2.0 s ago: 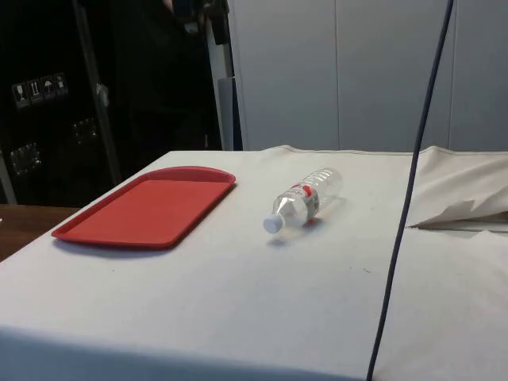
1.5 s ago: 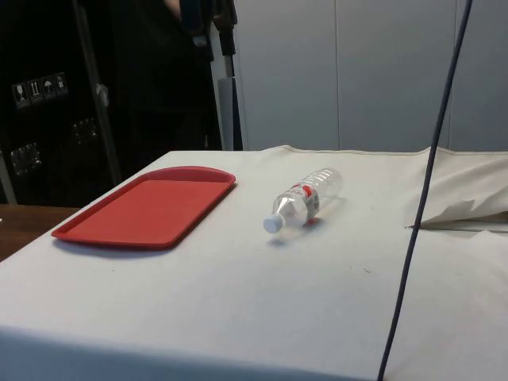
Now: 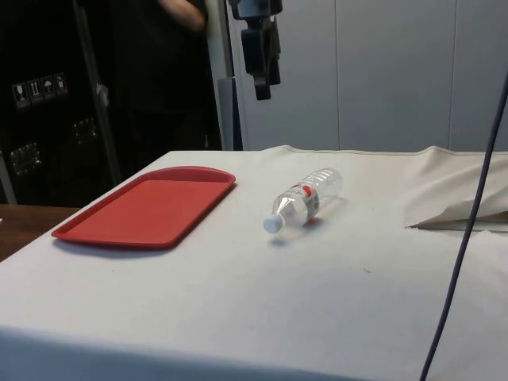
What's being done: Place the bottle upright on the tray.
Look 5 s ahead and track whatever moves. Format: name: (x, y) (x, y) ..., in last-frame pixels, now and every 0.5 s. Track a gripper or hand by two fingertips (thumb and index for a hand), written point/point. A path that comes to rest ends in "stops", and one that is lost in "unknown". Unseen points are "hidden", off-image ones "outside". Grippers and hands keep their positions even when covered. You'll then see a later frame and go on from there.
black two-finger robot gripper: (264, 98)/(275, 83) (277, 109)/(282, 89) (284, 121)/(283, 98) (289, 134)/(286, 112) (294, 145)/(288, 124) (298, 156)/(290, 136) (305, 166)/(293, 147) (311, 173)/(296, 153) (314, 180)/(295, 161) (313, 187)/(292, 170) (313, 194)/(289, 178)

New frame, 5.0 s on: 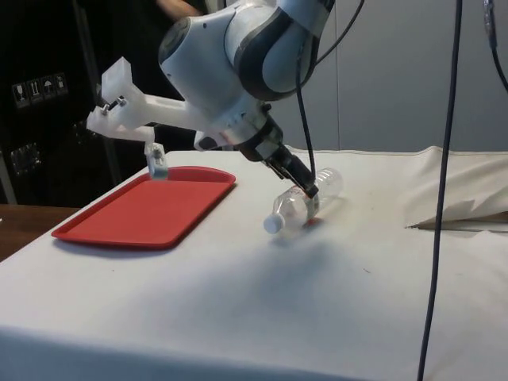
black two-finger robot gripper: (313, 194)/(289, 178) (315, 198)/(287, 183) (317, 199)/(286, 187) (318, 198)/(286, 188) (320, 198)/(287, 189) (321, 202)/(290, 192) (319, 204)/(289, 194) (317, 206)/(287, 195) (317, 210)/(289, 198) (317, 210)/(290, 198) (311, 206)/(291, 198)

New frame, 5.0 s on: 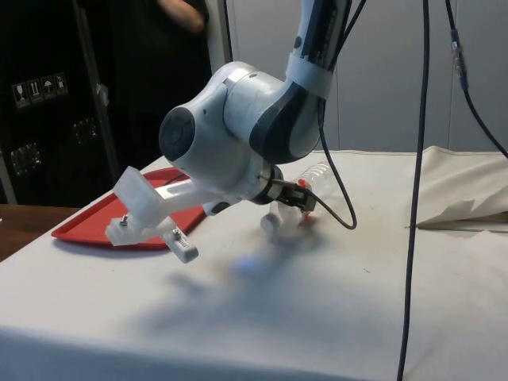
clear plastic bottle with white cap: (302, 195) (300, 193) (290, 178) (277, 164) (260, 154) (242, 146) (225, 137) (210, 137) (198, 135) (188, 132) (178, 134)
black two-finger robot gripper: (311, 206)/(291, 198) (310, 204)/(290, 195) (300, 189)/(280, 180) (286, 175)/(267, 167) (266, 165)/(250, 157) (246, 157)/(232, 148) (227, 146)/(215, 138) (212, 144)/(202, 137) (198, 142)/(190, 133) (187, 140)/(181, 131) (177, 142)/(172, 132)

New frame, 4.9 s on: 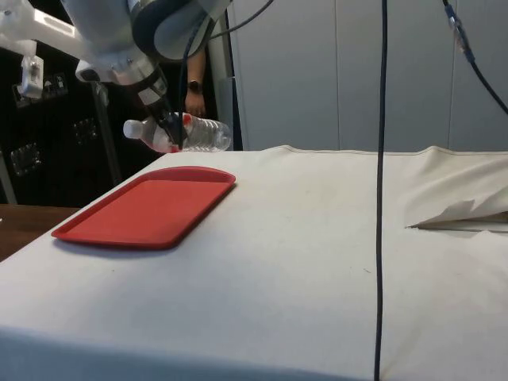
clear plastic bottle with white cap: (180, 133) (171, 135) (163, 133) (154, 132) (147, 134) (141, 136) (132, 138) (123, 139) (120, 144) (120, 147) (122, 150)
black two-finger robot gripper: (179, 141)/(174, 132) (169, 143)/(166, 133) (158, 139)/(158, 129) (147, 137)/(150, 127) (138, 138)/(143, 127) (130, 139)/(137, 128) (120, 139)/(129, 129) (109, 140)/(121, 130) (105, 143)/(119, 133) (104, 145)/(120, 135) (107, 146)/(123, 137)
bystander's hand with wristwatch: (187, 115)/(192, 124) (187, 115)/(192, 124) (187, 115)/(192, 124) (187, 115)/(192, 124) (187, 115)/(192, 124) (187, 115)/(192, 124) (187, 115)/(192, 124) (187, 115)/(192, 124) (177, 112)/(179, 122) (182, 113)/(186, 123) (185, 114)/(190, 124)

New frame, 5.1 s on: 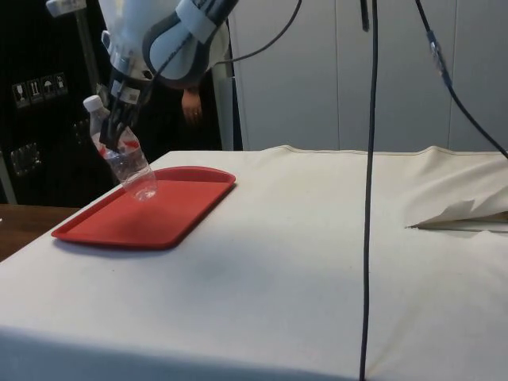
black two-finger robot gripper: (108, 147)/(125, 137) (111, 147)/(128, 137) (108, 146)/(126, 138) (106, 146)/(126, 139) (106, 146)/(127, 140) (109, 146)/(130, 140) (111, 144)/(132, 139) (114, 143)/(135, 138) stops

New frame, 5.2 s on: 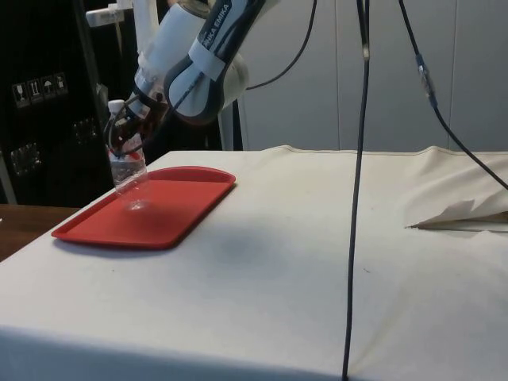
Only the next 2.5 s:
black two-finger robot gripper: (113, 144)/(136, 140) (109, 144)/(140, 140) (105, 139)/(141, 135) (99, 124)/(136, 120) (92, 103)/(130, 101) (87, 89)/(126, 88)

